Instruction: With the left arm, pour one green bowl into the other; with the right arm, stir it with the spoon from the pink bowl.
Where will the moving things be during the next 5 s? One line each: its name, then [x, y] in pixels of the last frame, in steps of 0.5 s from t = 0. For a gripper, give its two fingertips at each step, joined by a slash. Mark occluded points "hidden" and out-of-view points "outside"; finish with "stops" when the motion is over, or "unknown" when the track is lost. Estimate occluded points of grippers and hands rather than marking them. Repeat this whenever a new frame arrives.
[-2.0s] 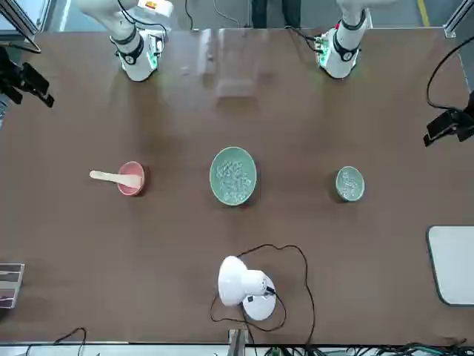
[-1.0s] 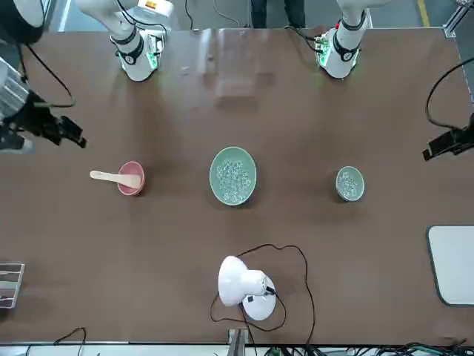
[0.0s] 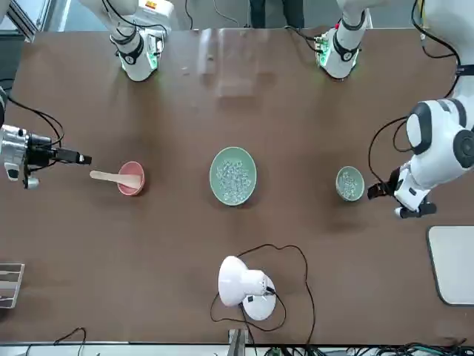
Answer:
small green bowl: [350, 184] [350, 184] [350, 184] [350, 184] [349, 184] [348, 187] [355, 191] [348, 188] [324, 186] [297, 183] [275, 181]
left gripper: [91, 160]/[78, 157] [90, 164]/[79, 160] [90, 168]/[79, 163] [91, 169]/[81, 164] [94, 168]/[85, 164] [98, 168]/[89, 165] [100, 168]/[91, 164] stops
right gripper: [369, 195]/[370, 190] [365, 188]/[367, 187] [361, 181]/[363, 184] [358, 179]/[361, 184] [356, 181]/[361, 184] [358, 183]/[361, 185] [366, 187]/[370, 189] [361, 183]/[364, 185] [333, 177]/[337, 177] [302, 172]/[307, 170] [280, 168]/[285, 166]

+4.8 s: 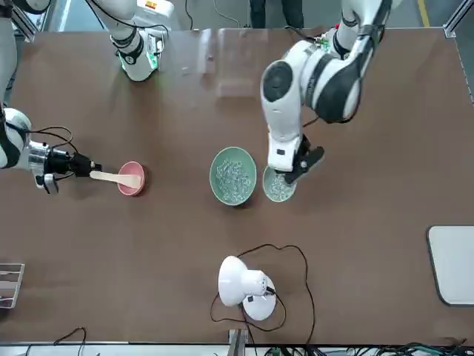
small green bowl: [280, 182] [267, 179] [271, 171] [261, 179] [260, 173] [260, 167] [261, 162] [265, 163] [270, 171] [281, 178] [306, 179]
flat wooden spoon: [116, 179] [116, 179] [116, 179] [117, 177] [116, 177] [110, 174] [99, 166] [94, 160] [100, 156] [113, 154] [136, 152]
left gripper: [101, 169]/[92, 165] [100, 171]/[94, 168] [99, 174]/[99, 171] [99, 174]/[99, 171] [98, 173]/[98, 170] [92, 170]/[91, 167] [79, 164]/[78, 161] [74, 157]/[74, 154] [82, 153]/[82, 150] [96, 150]/[96, 147] [120, 148]/[121, 145]
right gripper: [283, 169]/[287, 166] [276, 166]/[281, 165] [277, 154]/[281, 153] [265, 162]/[270, 161] [264, 157]/[268, 155] [263, 150]/[267, 149] [265, 145]/[268, 143] [268, 145]/[272, 143] [275, 154]/[279, 152] [287, 162]/[291, 160] [310, 167]/[314, 164]

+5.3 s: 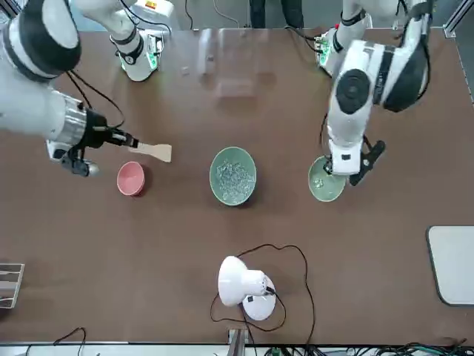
small green bowl: [327, 179] [351, 184] [352, 182] [346, 188] stops
flat wooden spoon: [151, 151] [180, 148] [215, 148] [220, 156] [220, 165] [220, 167] [227, 162] [235, 166] [226, 180] [221, 177] [230, 172]
left gripper: [136, 146]/[138, 143] [168, 141]/[170, 137] [205, 139]/[207, 136] [212, 149]/[213, 146] [213, 157]/[215, 155] [215, 160]/[217, 158] [223, 154]/[225, 152] [231, 158]/[234, 156] [221, 173]/[224, 171] [217, 170]/[220, 169] [226, 165]/[229, 163]
right gripper: [328, 169]/[332, 166] [358, 177]/[363, 177] [359, 177]/[364, 177] [354, 182]/[358, 183] [353, 183]/[357, 184] [352, 184]/[356, 185] [351, 185]/[354, 187] [369, 188]/[373, 192] [400, 178]/[403, 180] [422, 156]/[425, 145] [425, 143]/[427, 129]

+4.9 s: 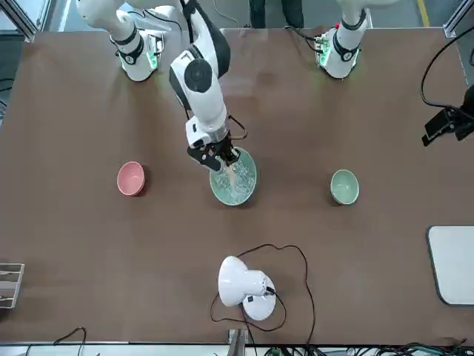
flat wooden spoon: [230, 174] [227, 167] [225, 161] [217, 151] [183, 156] [158, 163] [147, 164] [134, 163] [122, 162] [110, 161] [109, 165]
left gripper: [227, 166]/[230, 165] [223, 159]/[226, 157] [219, 152]/[222, 150] [210, 142]/[213, 140] [170, 147]/[173, 144] [144, 158]/[146, 155] [132, 159]/[133, 156] [117, 158]/[119, 156] [104, 157]/[105, 154] [91, 156]/[92, 153] [90, 160]/[90, 157]
right gripper: [424, 143]/[427, 130] [425, 140]/[428, 126] [427, 138]/[429, 123] [429, 133]/[431, 117] [427, 130]/[430, 114] [424, 135]/[427, 120] stops

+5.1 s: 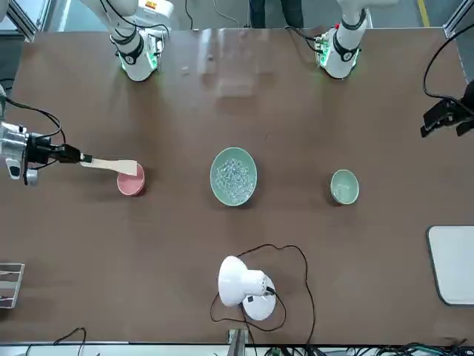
flat wooden spoon: [110, 166] [111, 169] [113, 171] [113, 170] [113, 172] [114, 173] [115, 175] [115, 178] stops
left gripper: [91, 162]/[91, 159] [92, 165]/[92, 162] [94, 167]/[94, 164] [94, 167]/[94, 164] [95, 169]/[95, 166] [96, 169]/[95, 166] [97, 170]/[93, 167] [98, 171]/[90, 168] [97, 173]/[88, 170] [96, 175]/[86, 172] [87, 173]/[78, 169]

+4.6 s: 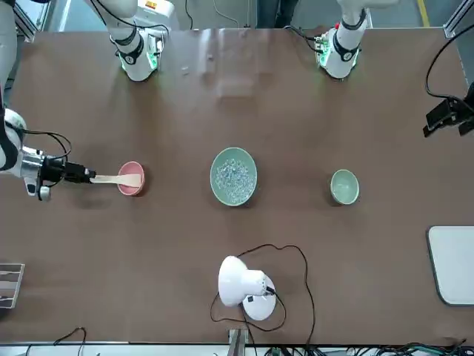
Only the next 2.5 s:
left gripper: [96, 175]/[85, 172] [85, 173]/[76, 168] [75, 170]/[67, 164] [63, 163]/[57, 154] [48, 136]/[41, 123] [39, 122]/[36, 107]

